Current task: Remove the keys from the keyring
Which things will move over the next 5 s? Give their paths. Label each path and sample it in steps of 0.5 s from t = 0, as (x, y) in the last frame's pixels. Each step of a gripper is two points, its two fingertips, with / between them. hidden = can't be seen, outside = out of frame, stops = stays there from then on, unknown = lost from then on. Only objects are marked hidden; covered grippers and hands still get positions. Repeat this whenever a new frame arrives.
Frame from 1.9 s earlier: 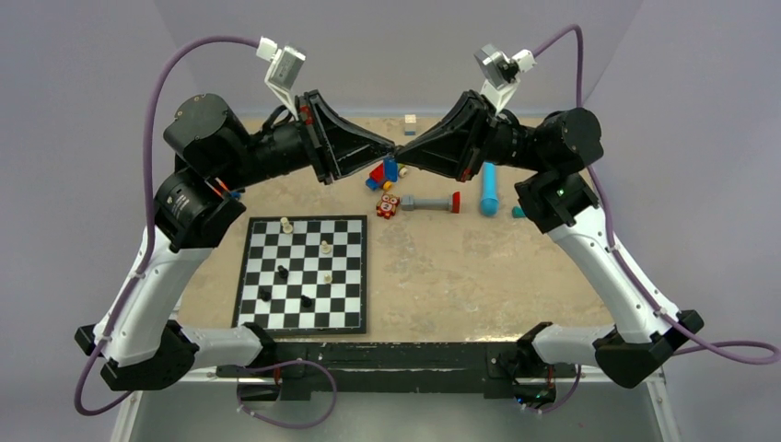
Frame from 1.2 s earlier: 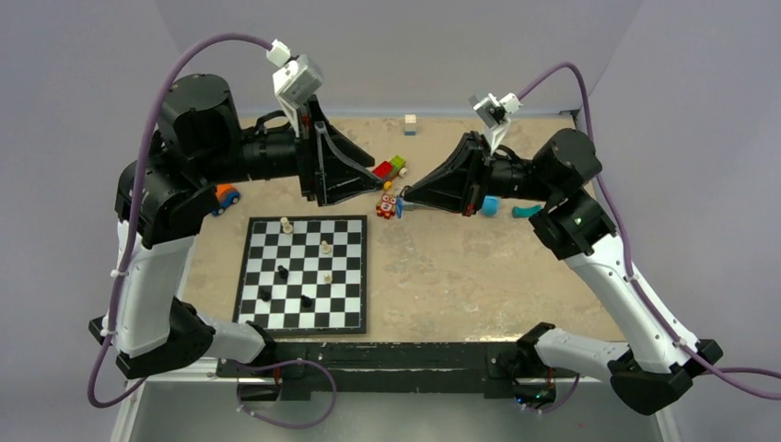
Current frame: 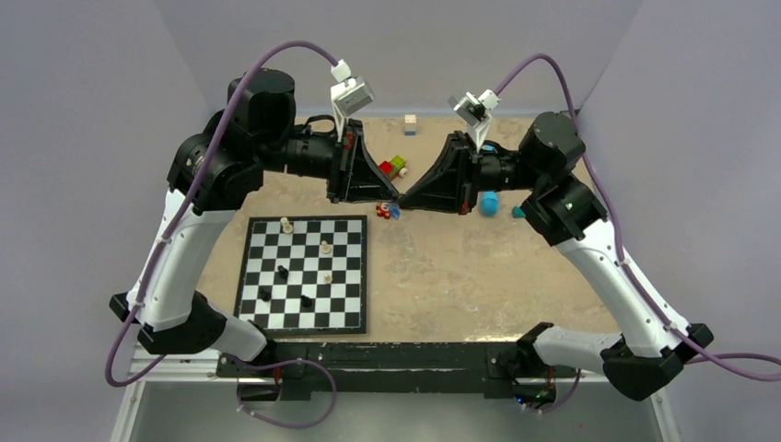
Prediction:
keyring with blue tag: (395, 210) (393, 191) (385, 150) (383, 130) hidden (393, 166) (394, 201) (401, 214) (401, 199) (414, 224) (406, 216)
robot's left gripper: (399, 196)/(399, 196) (398, 171)/(398, 171) (394, 133)/(394, 133) (391, 106)/(391, 106) (387, 107)/(400, 121) (355, 130)/(374, 159) (379, 167)/(394, 191) (386, 184)/(393, 203) (381, 176)/(393, 190) (372, 178)/(387, 194) (385, 186)/(394, 201)
robot's right gripper: (400, 200)/(399, 200) (395, 176)/(395, 176) (387, 141)/(387, 140) (386, 116)/(386, 115) (386, 121)/(386, 120) (403, 157)/(403, 157) (404, 195)/(404, 195) (406, 210)/(406, 210) (407, 167)/(408, 167) (417, 216)/(418, 216) (410, 206)/(410, 206)

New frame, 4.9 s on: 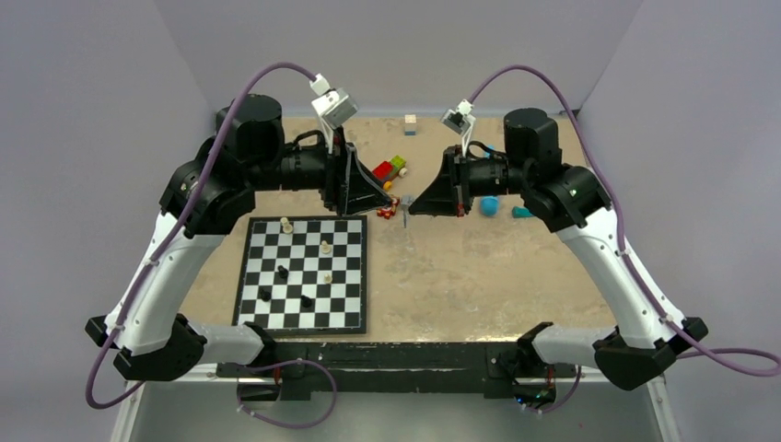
keyring with blue tag: (406, 216) (406, 213) (405, 211) (402, 201) (399, 183) (398, 169) (395, 162) (393, 161) (395, 166) (404, 195) (414, 227)
robot's left gripper: (382, 185)/(392, 200) (396, 193)/(402, 204) (403, 196)/(404, 198) (403, 194)/(403, 194) (397, 166)/(397, 166) (397, 154)/(397, 154) (393, 147)/(393, 147) (385, 142)/(385, 142) (371, 144)/(387, 150) (345, 134)/(368, 160) (395, 187)/(401, 206)
robot's right gripper: (411, 207)/(411, 207) (410, 202)/(410, 201) (409, 200)/(409, 200) (407, 196)/(407, 196) (403, 169)/(403, 168) (402, 157)/(402, 157) (398, 151)/(398, 150) (394, 144)/(394, 144) (395, 147)/(395, 147) (410, 192)/(410, 191) (419, 211)/(419, 211)

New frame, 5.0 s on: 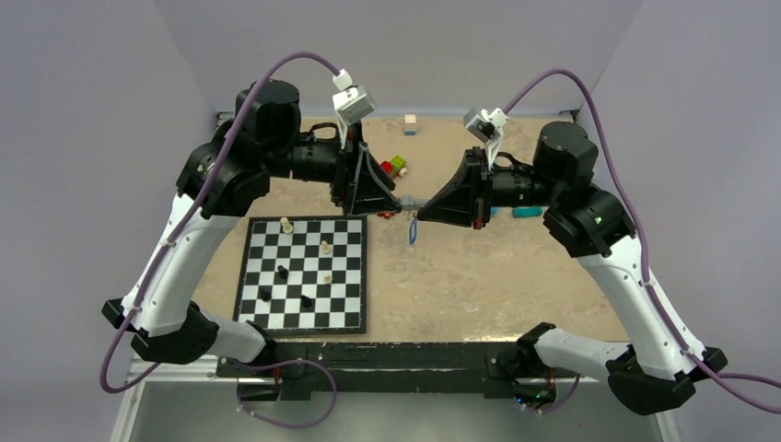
keyring with blue tag: (414, 227) (411, 219) (409, 214) (408, 213) (408, 198) (406, 179) (405, 163) (406, 172) (407, 196) (404, 202) (404, 202)
robot's left gripper: (395, 186)/(401, 206) (405, 199)/(407, 211) (407, 200)/(408, 205) (409, 200)/(409, 200) (408, 190)/(408, 190) (407, 165)/(407, 165) (404, 148)/(404, 148) (387, 131)/(401, 151) (381, 153)/(388, 174) (400, 175)/(403, 186) (408, 183)/(409, 186)
robot's right gripper: (419, 211)/(419, 211) (416, 205)/(416, 204) (415, 202)/(415, 201) (414, 199)/(414, 199) (412, 190)/(412, 190) (409, 166)/(409, 166) (406, 151)/(406, 150) (405, 157)/(405, 156) (413, 187)/(413, 186) stops

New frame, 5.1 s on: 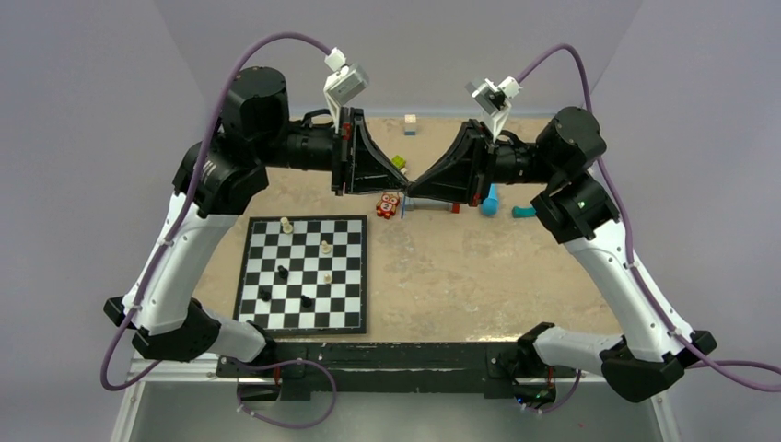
robot's left gripper: (409, 184)/(409, 184) (410, 180)/(410, 180) (406, 174)/(406, 174) (403, 172)/(403, 172) (404, 171)/(404, 171) (404, 169)/(404, 169) (404, 167)/(404, 167) (405, 149)/(412, 164) (386, 160)/(391, 171) (393, 177)/(395, 184) (398, 179)/(399, 182)
robot's right gripper: (408, 190)/(408, 189) (410, 194)/(407, 184) (415, 199)/(409, 185) (416, 193)/(411, 181) (410, 179)/(407, 173) (405, 174)/(403, 170) stops

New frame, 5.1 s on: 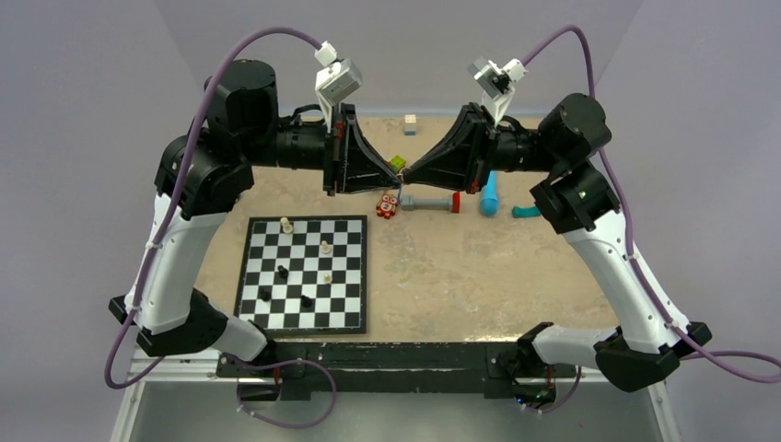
keyring with blue tag: (400, 192) (402, 186) (408, 178) (406, 152) (406, 120) hidden (407, 191) (413, 203) (414, 203) (412, 199) (410, 194)
robot's left gripper: (400, 179)/(400, 181) (403, 178)/(403, 178) (406, 166)/(406, 166) (406, 136)/(406, 136) (394, 94)/(400, 99) (366, 96)/(387, 116) (391, 152)/(395, 170) (399, 171)/(398, 184) (410, 179)/(410, 187) (411, 180)/(411, 187) (411, 180)/(412, 181)
robot's right gripper: (405, 173)/(405, 173) (406, 172)/(405, 171) (407, 161)/(407, 161) (406, 132)/(406, 132) (399, 92)/(399, 92) (402, 117)/(402, 117) (418, 184)/(417, 183) (420, 186)/(419, 186) (416, 182)/(415, 181) (414, 179)/(414, 179) (413, 176)/(413, 176)

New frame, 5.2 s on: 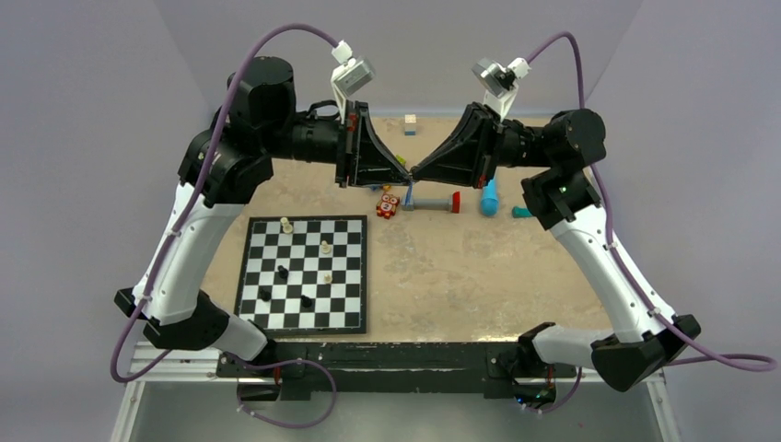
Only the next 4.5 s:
keyring with blue tag: (409, 192) (417, 159) (422, 126) (422, 142) (423, 170) (420, 192) (415, 198) (414, 190) (415, 177) (414, 120)
robot's left gripper: (411, 178)/(411, 178) (417, 151)/(417, 151) (426, 107)/(426, 107) (426, 85)/(434, 98) (388, 112)/(400, 131) (397, 159)/(403, 177) (404, 175)/(407, 189) (416, 184)/(416, 184) (416, 162)/(416, 162) (416, 102)/(416, 102)
robot's right gripper: (413, 173)/(412, 172) (417, 148)/(417, 147) (425, 105)/(425, 105) (420, 110)/(419, 109) (431, 146)/(431, 145) (423, 175)/(423, 175) (422, 182)/(421, 181) (419, 178)/(418, 178) (418, 159)/(417, 158) (418, 100)/(417, 99)

